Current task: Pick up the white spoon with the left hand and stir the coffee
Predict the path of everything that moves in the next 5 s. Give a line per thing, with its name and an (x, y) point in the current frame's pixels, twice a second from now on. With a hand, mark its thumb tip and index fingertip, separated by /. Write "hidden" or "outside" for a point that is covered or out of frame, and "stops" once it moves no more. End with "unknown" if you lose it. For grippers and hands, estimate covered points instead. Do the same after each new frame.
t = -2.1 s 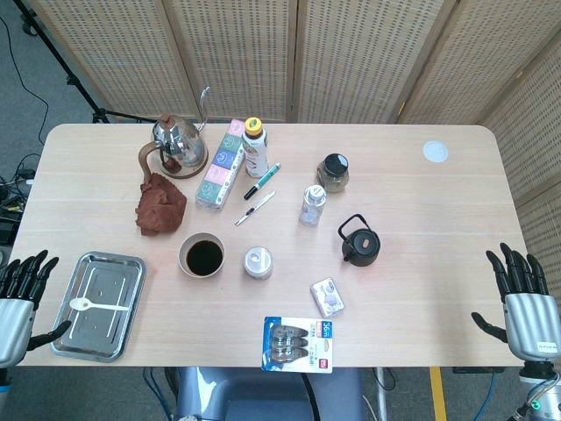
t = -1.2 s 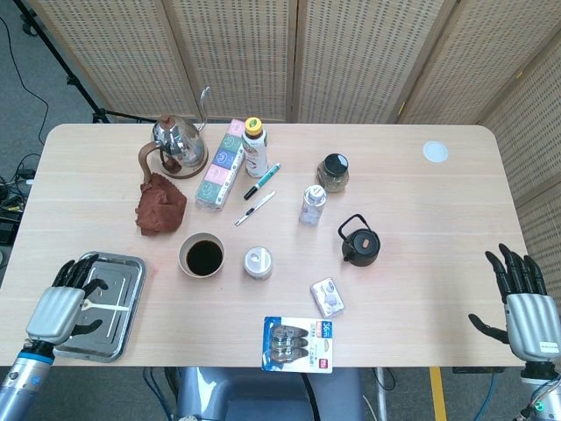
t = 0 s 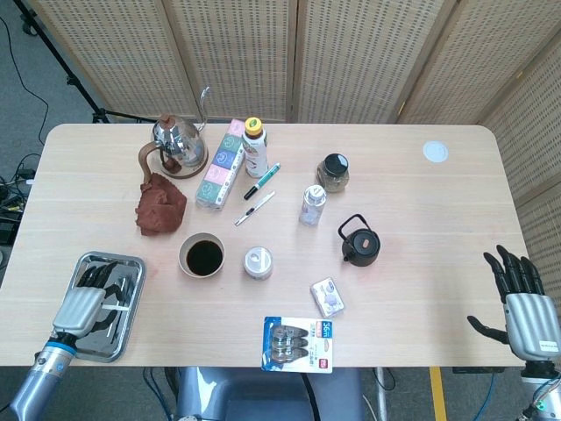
white spoon: (96, 306) (96, 306) (96, 306) (96, 306) (97, 306) (97, 303) (98, 298) hidden (126, 283) (176, 267) (198, 248)
left hand: (117, 311)/(120, 299) (117, 312)/(121, 301) (117, 312)/(120, 303) (117, 312)/(120, 303) (118, 312)/(120, 305) (119, 311)/(121, 305) (122, 308)/(123, 302) (129, 302)/(131, 295) (147, 295)/(148, 289) (189, 273)/(190, 267) (208, 252)/(208, 246)

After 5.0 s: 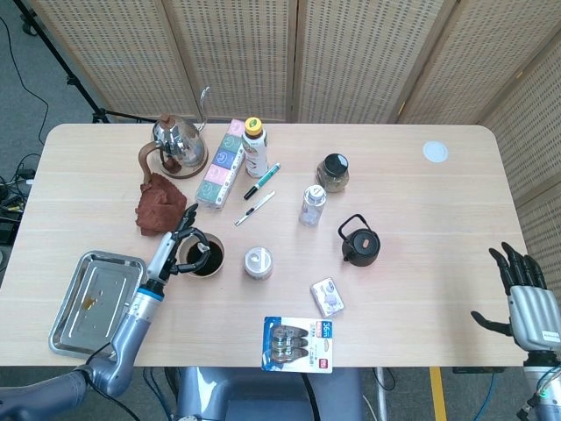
white spoon: (198, 248) (210, 248) (214, 249) (214, 255) (205, 253) (210, 251) (210, 254) (209, 254) (211, 252) (209, 257) (211, 252)
left hand: (208, 252)/(208, 246) (219, 250)/(219, 245) (223, 251)/(222, 246) (224, 257)/(223, 253) (214, 256)/(212, 251) (219, 253)/(218, 248) (219, 258)/(218, 253) (218, 258)/(217, 253) (220, 255)/(219, 251) (217, 261)/(216, 256) (219, 256)/(218, 251)

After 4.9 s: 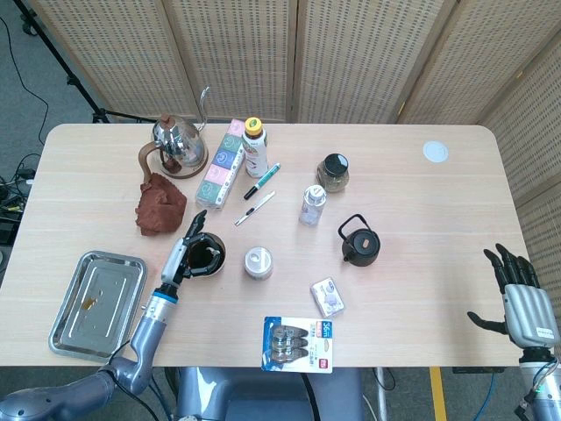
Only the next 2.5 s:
white spoon: (209, 251) (215, 257) (208, 255) (213, 256) (218, 261) (217, 261)
left hand: (218, 254)/(217, 250) (224, 262)/(223, 257) (217, 259)/(215, 254) (221, 259)/(220, 254) (215, 277)/(204, 220) (197, 284)/(187, 222)

